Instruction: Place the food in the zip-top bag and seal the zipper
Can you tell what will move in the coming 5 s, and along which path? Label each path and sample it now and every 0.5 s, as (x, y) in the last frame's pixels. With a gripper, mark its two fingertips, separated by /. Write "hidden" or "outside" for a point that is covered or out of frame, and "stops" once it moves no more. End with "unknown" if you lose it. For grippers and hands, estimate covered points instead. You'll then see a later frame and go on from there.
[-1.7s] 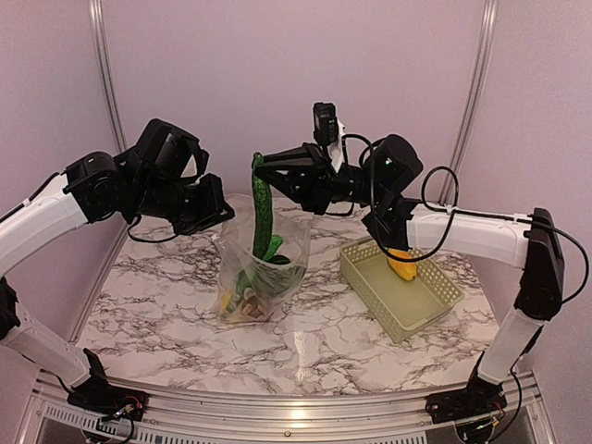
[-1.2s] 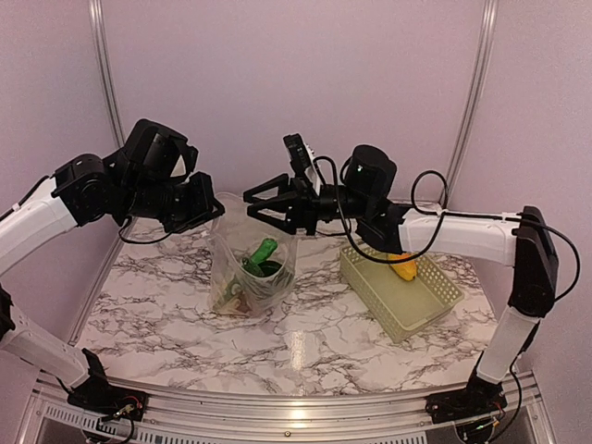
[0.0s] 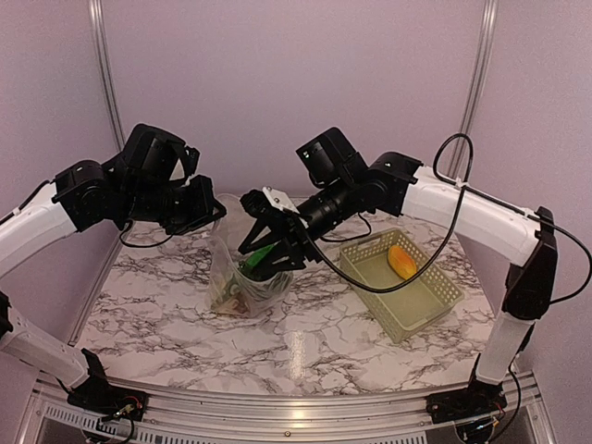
clear zip-top bag: (250, 260) (249, 260) (250, 261) (240, 259) (238, 261) (237, 264) (239, 271) (241, 275) stops
dark green cucumber: (250, 273) (250, 269) (256, 207) (236, 235) (226, 251) (219, 263) (221, 269) stops
robot's left gripper: (223, 212)/(224, 211) (222, 214)/(222, 214) (222, 214)/(222, 214) (213, 209)/(213, 209) (213, 214)/(213, 214) (214, 216)/(215, 216) (219, 226)/(220, 226) (222, 231)/(223, 231) stops
robot's right gripper: (252, 274)/(242, 253) (233, 265)/(232, 263) (260, 170)/(259, 167) (237, 189)/(237, 185) (243, 208)/(243, 186) (316, 172)/(320, 154) (378, 185)/(387, 176) (394, 263)/(402, 253) (395, 272)/(405, 259) (394, 263)/(405, 249) (392, 256)/(403, 243)

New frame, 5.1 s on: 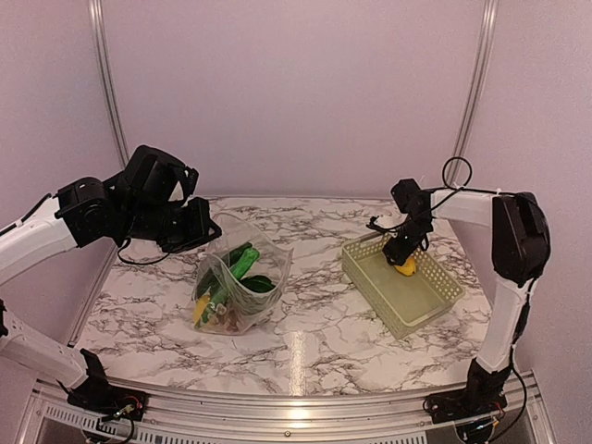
clear zip-top bag: (240, 276) (241, 276) (244, 276) (244, 276) (243, 275) (241, 272) (233, 266) (226, 268) stops
dark green cucumber: (222, 270) (223, 271) (227, 271) (227, 271) (225, 270) (222, 269) (213, 266) (210, 268) stops
yellow-orange mango: (401, 259) (405, 269) (406, 270) (393, 247) (338, 173) (265, 193) (239, 233) (222, 267) (219, 273) (219, 275) (225, 276)
robot's left gripper: (219, 233)/(219, 232) (221, 234)/(222, 233) (230, 235)/(230, 234) (229, 234)/(230, 234) (227, 233)/(228, 232) (220, 228)/(220, 228) (199, 223)/(200, 223) (193, 226)/(193, 226) (185, 228)/(185, 228) (188, 229)/(188, 228) (198, 231)/(198, 231)
robot's right gripper: (391, 263)/(405, 247) (391, 270)/(401, 259) (395, 276)/(405, 264) (378, 244)/(387, 236) (327, 154)/(329, 146) (263, 194)/(257, 180) (234, 234)/(226, 217) (216, 233)/(211, 211) (251, 230)/(239, 188) (253, 278)/(237, 250) (252, 308)/(237, 284)

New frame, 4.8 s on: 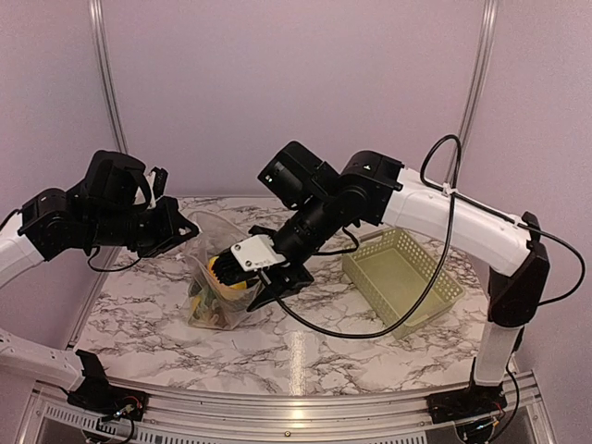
clear zip-top bag: (224, 270) (226, 270) (230, 279) (236, 282) (241, 283) (246, 283) stops
dark green cucumber: (211, 271) (212, 271) (224, 290) (230, 294) (232, 295) (235, 294) (234, 292) (231, 287) stops
yellow-orange mango: (226, 277) (222, 276) (210, 291) (210, 296) (214, 299) (216, 300) (217, 290) stops
robot's left gripper: (196, 231)/(197, 231) (198, 230)/(200, 229) (126, 229)/(138, 214) (165, 246)/(182, 246) (191, 250)/(205, 259) (205, 252)/(207, 254) (208, 232)/(209, 232) (206, 233)/(207, 234) (189, 232)/(203, 241) (204, 228)/(210, 232) (206, 233)/(206, 233)
robot's right gripper: (250, 308)/(232, 282) (240, 288)/(239, 286) (243, 255)/(243, 255) (252, 260)/(252, 260) (258, 259)/(258, 259) (270, 258)/(270, 257) (253, 245)/(251, 229) (222, 241)/(222, 239) (220, 237)/(220, 237) (222, 243)/(222, 243) (227, 230)/(227, 222)

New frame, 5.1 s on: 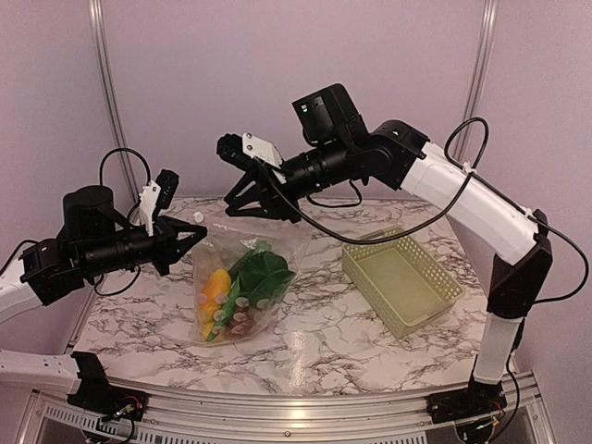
robot's left gripper: (205, 231)/(205, 231) (204, 240)/(204, 240) (205, 244)/(205, 245) (205, 247)/(205, 247) (202, 245)/(202, 245) (203, 244)/(203, 244) (200, 242)/(200, 242) (202, 242)/(202, 242) stops
robot's right gripper: (228, 214)/(228, 204) (207, 239)/(207, 222) (201, 237)/(200, 217) (198, 240)/(197, 232) (202, 235)/(202, 228) (203, 232)/(203, 230) (202, 234)/(202, 232) (202, 238)/(202, 228) (202, 242)/(201, 226) (204, 243)/(203, 236) (203, 240)/(203, 238)

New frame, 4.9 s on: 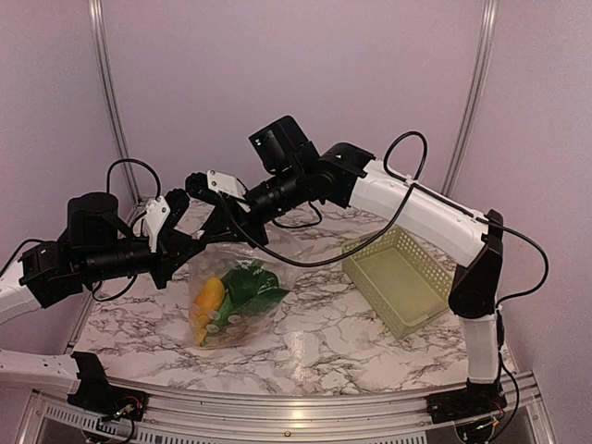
clear zip-top bag: (239, 287) (237, 290) (236, 285) (241, 283) (247, 281) (251, 279) (259, 275) (273, 268) (278, 267) stops
dark green cucumber: (223, 295) (224, 298) (224, 293) (228, 291) (233, 290) (237, 288) (247, 284) (268, 277) (275, 276) stops
yellow-orange mango: (208, 301) (208, 304) (206, 301) (213, 298) (218, 296) (222, 294) (231, 291) (250, 285) (256, 284) stops
robot's left gripper: (204, 245)/(204, 245) (200, 250)/(200, 250) (191, 247)/(191, 247) (192, 245)/(192, 245) (201, 245)/(201, 245) (206, 241)/(206, 241) (212, 233)/(214, 235) (232, 166)/(254, 181) (292, 200)/(314, 220) (305, 210)/(313, 220) (312, 221)/(312, 221)
robot's right gripper: (203, 241)/(202, 238) (213, 245)/(212, 243) (252, 238)/(252, 236) (305, 232)/(305, 230) (316, 234)/(316, 232) (322, 233)/(321, 230) (332, 232)/(331, 229) (331, 207)/(331, 203) (333, 209)/(332, 205) (334, 212)/(334, 208) (345, 215)/(344, 207)

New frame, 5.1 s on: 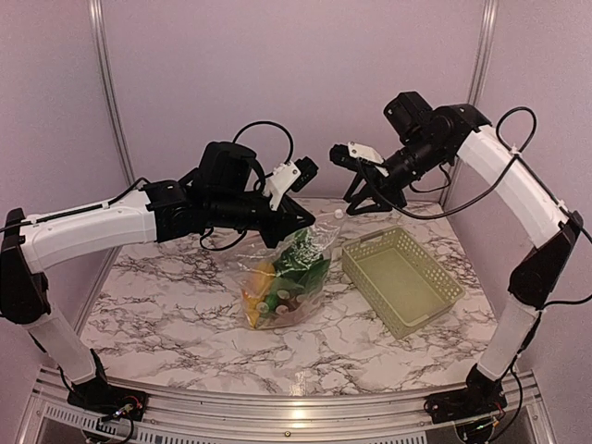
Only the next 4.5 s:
clear zip-top bag: (282, 270) (281, 268) (279, 267) (278, 268) (278, 268) (278, 268) (278, 268) (279, 268) (288, 267) (271, 275)
robot's left gripper: (312, 221)/(313, 221) (310, 216)/(311, 217) (308, 215)/(308, 216) (306, 215)/(307, 215) (312, 198)/(321, 207) (325, 199)/(333, 206) (328, 204)/(331, 207) (328, 207)/(330, 210) (309, 215)/(312, 218) (258, 234)/(260, 236)
robot's right gripper: (350, 212)/(348, 201) (357, 214)/(351, 201) (337, 212)/(336, 207) (336, 210)/(335, 206) (331, 212)/(331, 212) (331, 211)/(331, 211) (331, 211)/(331, 211) (331, 211)/(331, 210) (351, 201)/(351, 201) (364, 204)/(362, 198)

